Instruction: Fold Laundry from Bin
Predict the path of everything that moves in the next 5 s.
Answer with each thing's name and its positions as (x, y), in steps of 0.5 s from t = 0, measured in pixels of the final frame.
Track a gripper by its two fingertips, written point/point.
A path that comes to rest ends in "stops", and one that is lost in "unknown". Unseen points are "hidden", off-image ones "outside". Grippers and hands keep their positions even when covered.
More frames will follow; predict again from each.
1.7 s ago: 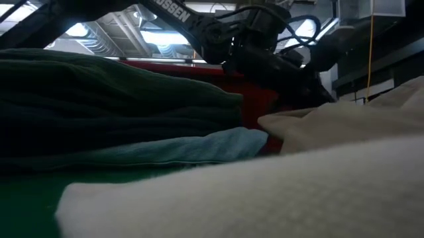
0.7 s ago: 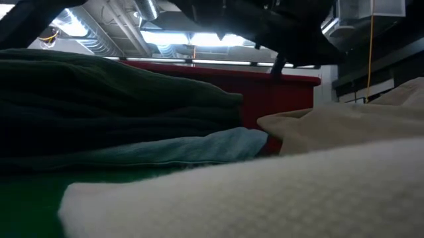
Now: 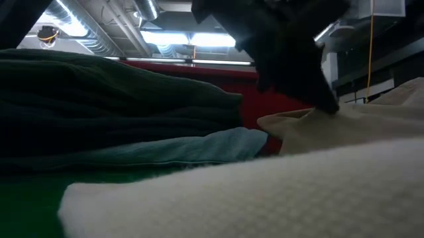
beige garment: (368, 126) (368, 127) (368, 128) (368, 129) (368, 128) (368, 130) (368, 131) (368, 133) (366, 136) stops
left gripper: (335, 112)/(330, 110) (322, 122)/(318, 119) (310, 131)/(306, 128) (308, 128)/(304, 125) (321, 105)/(317, 103) (323, 89)/(319, 87) (323, 74)/(318, 73) (339, 89)/(332, 88) (319, 134)/(312, 132) (324, 122)/(318, 120) (371, 80)/(363, 80)
right gripper: outside outside outside outside (419, 108)/(423, 110) (416, 93)/(421, 94) (413, 75)/(419, 75) (413, 73)/(419, 73) outside outside (408, 106)/(421, 108)

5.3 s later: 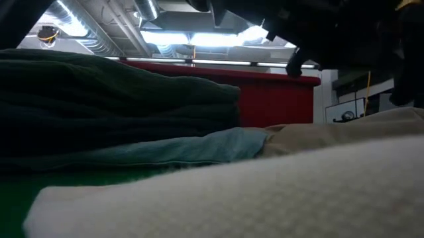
beige garment: (364, 136) (364, 138) (363, 138) (363, 138) (363, 138) (363, 138) (362, 138) (356, 139) stops
left gripper: (400, 69)/(391, 69) (374, 157)/(364, 153) (406, 120)/(396, 118) (420, 96)/(410, 94) (409, 75)/(400, 74) (356, 30)/(344, 31) (302, 14)/(288, 19) (303, 16)/(289, 20) (303, 16)/(289, 20) (303, 16)/(289, 20) (296, 24)/(284, 26)
right gripper: (394, 104)/(417, 108) (374, 145)/(391, 145) (400, 118)/(412, 119) (413, 107)/(422, 108) (415, 106)/(423, 107) (411, 109)/(420, 109) (397, 128)/(409, 126) (392, 152)/(415, 154) (392, 158)/(416, 160) (395, 154)/(411, 155) (399, 143)/(409, 143)

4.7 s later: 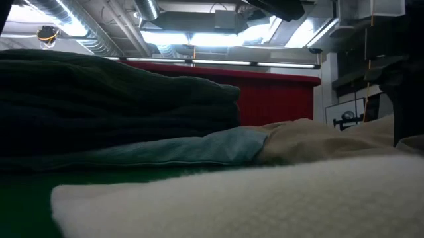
beige garment: (354, 139) (356, 138) (358, 136) (361, 130) (363, 125) (364, 122) (364, 117) (364, 107) (364, 98) (333, 92) (284, 85)
left gripper: (303, 16)/(289, 20) (291, 29)/(281, 30) (278, 43)/(273, 41) (282, 69)/(275, 68) (285, 96)/(276, 96) (284, 127)/(277, 122) (284, 129)/(279, 121) (288, 108)/(283, 103) (291, 88)/(287, 85) (265, 67)/(261, 65) (224, 43)/(220, 42)
right gripper: (396, 151)/(407, 151) (401, 138)/(411, 138) (406, 125)/(414, 124) (399, 110)/(407, 110) (393, 95)/(399, 95) (390, 89)/(396, 89) (386, 80)/(392, 81) (380, 66)/(385, 67) (373, 51)/(378, 53) (329, 38)/(334, 40) (278, 28)/(282, 30)

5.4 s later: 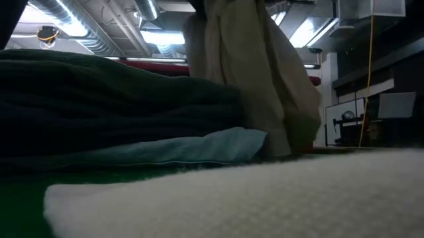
beige garment: (255, 74) (250, 65) (244, 63) (218, 54) (173, 48) (160, 48) (153, 48) (149, 53) (147, 63) (149, 76) (146, 76)
left gripper: (205, 20)/(202, 19) (190, 0)/(186, 0) outside outside (40, 43)/(36, 40) (23, 45)/(19, 43) (15, 36)/(9, 33) (17, 30)/(10, 27) (25, 40)/(16, 36) (36, 61)/(23, 56) (43, 36)/(30, 30)
right gripper: outside outside outside outside outside (164, 8)/(171, 9) (165, 8)/(172, 9) outside outside (185, 56)/(194, 58) (187, 55)/(195, 58)

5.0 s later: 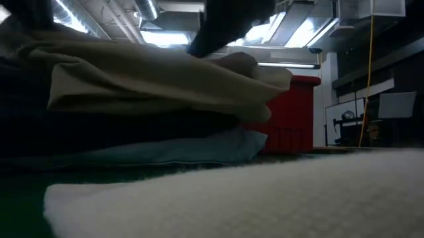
beige garment: (146, 76) (142, 74) (147, 71) (146, 68) (148, 74) (152, 81) (153, 83) stops
left gripper: (43, 36)/(30, 30) outside outside (27, 40)/(16, 38) (28, 51)/(16, 48) (39, 69)/(24, 66) outside outside outside outside outside
right gripper: (187, 55)/(195, 58) (150, 26)/(162, 31) (173, 47)/(184, 50) (188, 63)/(198, 64) (194, 72)/(204, 73) (201, 81)/(211, 81) (208, 78)/(216, 78) (215, 72)/(221, 73) (266, 51)/(272, 49) (291, 95)/(297, 95) (290, 110)/(295, 110)

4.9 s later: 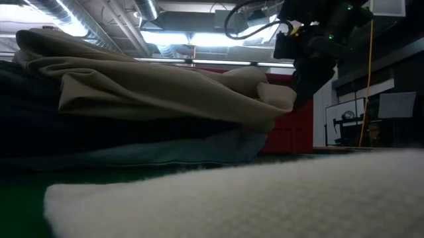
beige garment: (154, 84) (154, 84) (154, 84) (154, 84) (154, 84) (154, 84) (160, 86) (176, 91) (179, 92) (175, 91) (162, 89)
stack of folded green and blue clothes: (109, 122) (109, 122) (109, 122) (109, 122) (109, 122) (110, 122) (113, 123) (123, 124) (125, 124) (122, 124) (114, 124)
left gripper: outside outside outside outside outside outside outside (26, 139)/(17, 136) (36, 139)/(26, 136) outside (106, 47)/(121, 27)
right gripper: (290, 110)/(295, 110) (290, 110)/(295, 110) (290, 113)/(295, 113) (293, 122)/(298, 122) (295, 132)/(300, 131) (296, 145)/(301, 144) (293, 152)/(299, 150) (288, 149)/(295, 148) (288, 149)/(295, 149) (280, 150)/(288, 150) (264, 153)/(274, 153)

